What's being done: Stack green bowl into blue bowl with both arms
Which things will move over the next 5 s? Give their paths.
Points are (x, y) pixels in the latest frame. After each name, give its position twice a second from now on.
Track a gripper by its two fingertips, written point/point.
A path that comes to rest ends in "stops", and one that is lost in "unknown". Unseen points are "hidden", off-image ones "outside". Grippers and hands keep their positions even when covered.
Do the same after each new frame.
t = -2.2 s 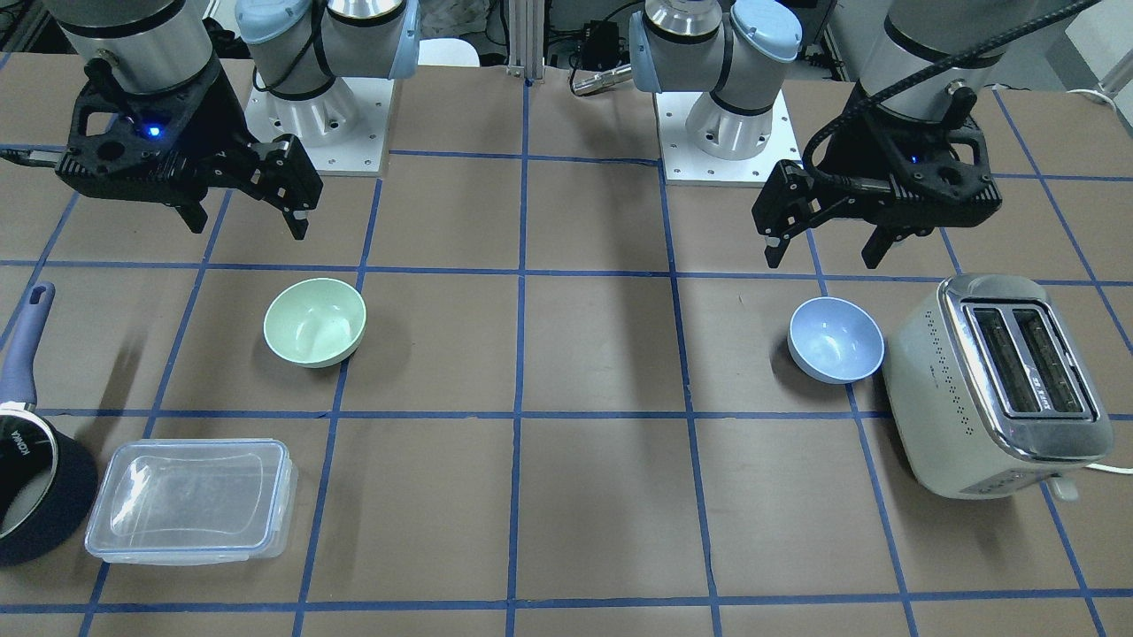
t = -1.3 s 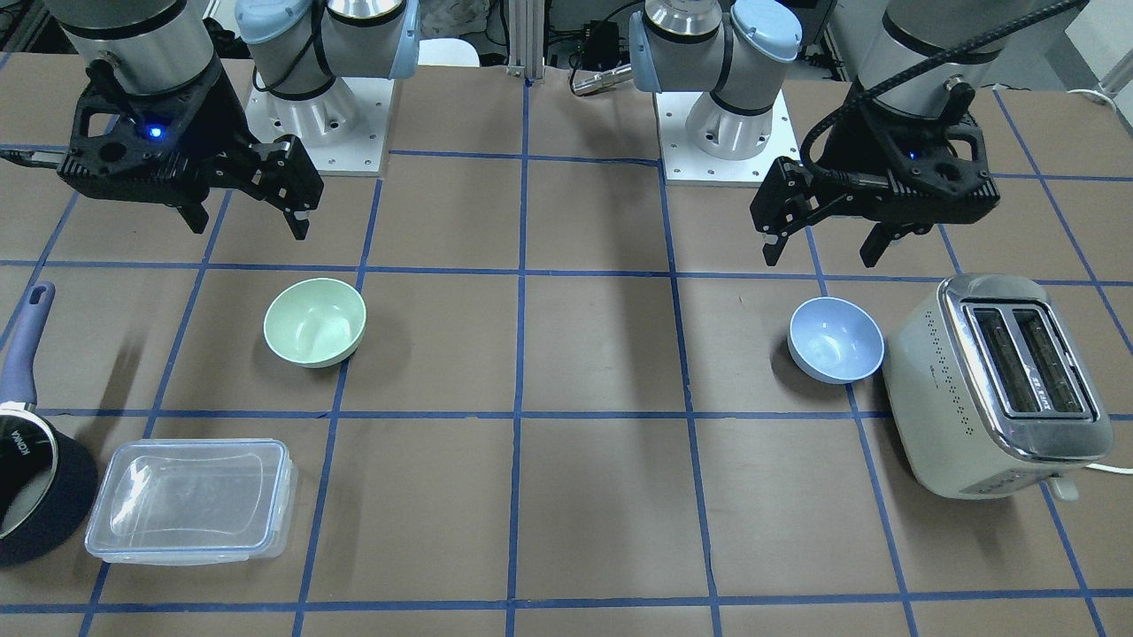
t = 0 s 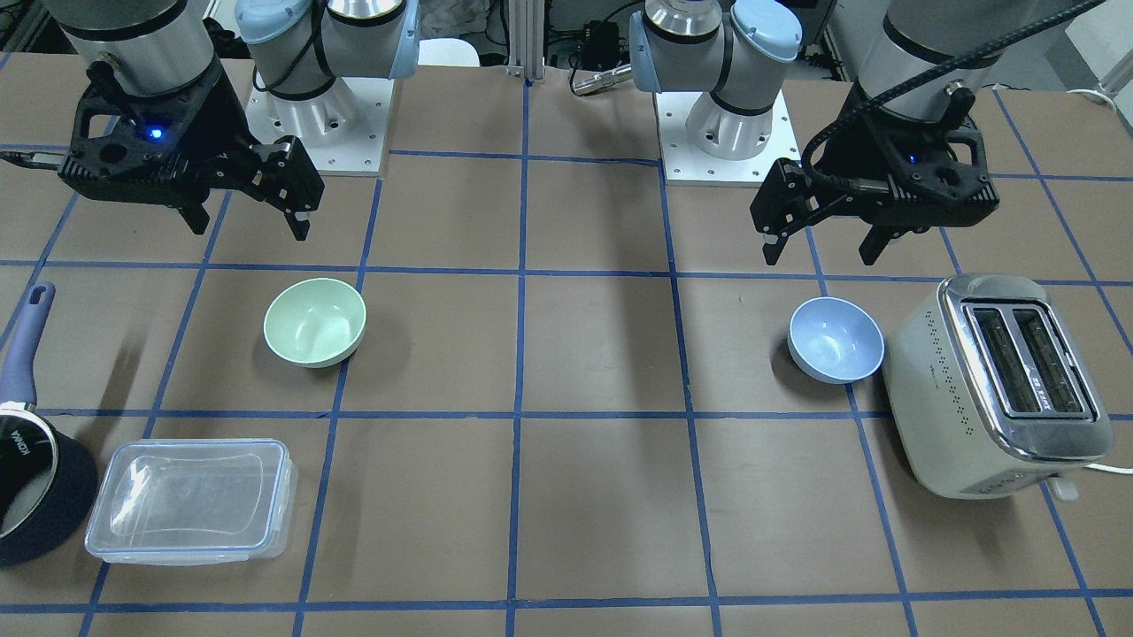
blue bowl: (836, 340) (836, 340) (836, 340) (836, 340) (836, 340) (833, 339) (826, 339) (764, 351) (660, 372) (575, 389) (549, 397)
robot's left gripper: (860, 259)/(772, 258) (856, 248)/(771, 248) (841, 274)/(771, 275) (813, 317)/(754, 319) (800, 326)/(745, 327) (794, 329)/(761, 329) (777, 333)/(773, 333) (716, 340)/(713, 340) (572, 349)/(568, 350) (524, 397)/(521, 398) (498, 408)/(494, 408)

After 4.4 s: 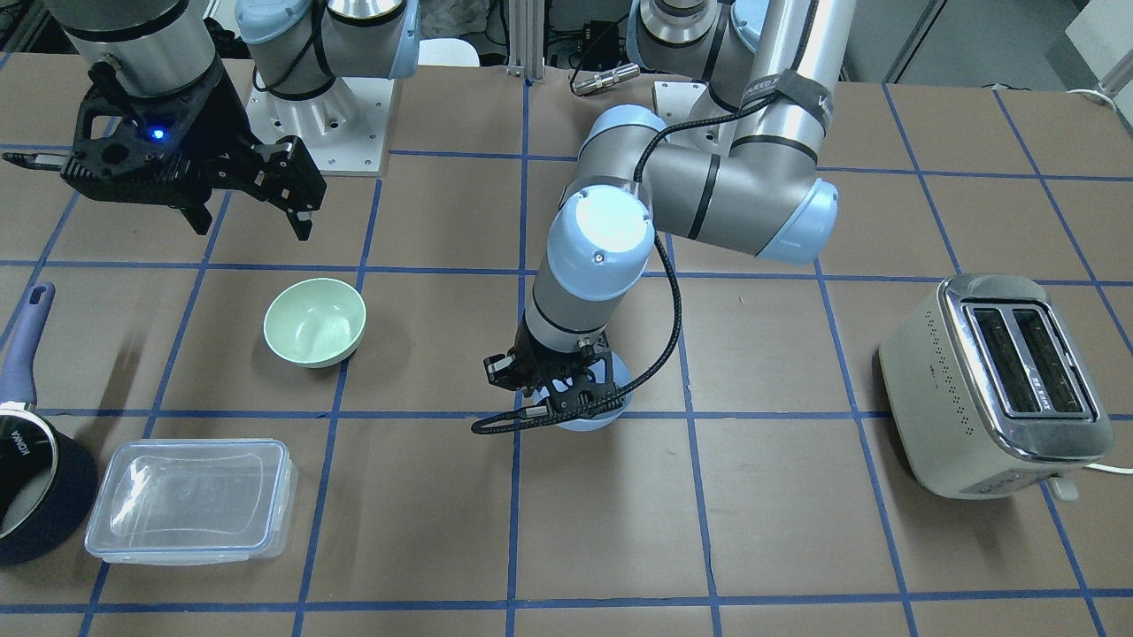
green bowl: (315, 322) (315, 322) (315, 322) (315, 322) (315, 322) (349, 340) (403, 370) (458, 400) (477, 402) (495, 404) (512, 405)
blue bowl: (581, 387) (555, 396) (529, 404) (513, 409) stops
robot's left gripper: (531, 387)/(528, 388) (505, 409)/(501, 410) (485, 401)/(481, 402) (529, 390)/(473, 400) (693, 357)/(614, 355) (851, 276)/(763, 263) (868, 247)/(776, 235) (871, 236)/(781, 228) stops
robot's right gripper: (303, 234)/(211, 229) (301, 238)/(209, 233) (302, 269)/(224, 266) (303, 318)/(238, 314) (301, 325)/(258, 322) (284, 326)/(279, 326) (303, 351)/(300, 351) (413, 393)/(409, 393) (476, 396)/(472, 396) (468, 398)/(456, 397) (472, 386)/(415, 383)

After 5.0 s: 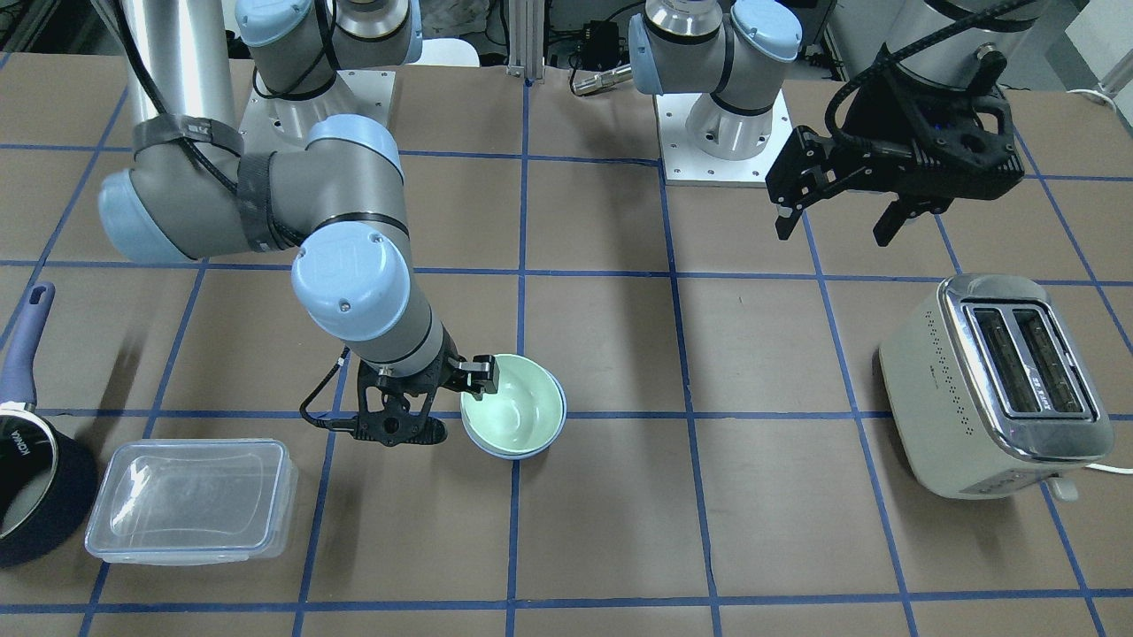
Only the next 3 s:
robot's right gripper: (473, 389)/(421, 386) (402, 297)/(312, 290) (349, 268)/(254, 270) (323, 267)/(228, 274) stops

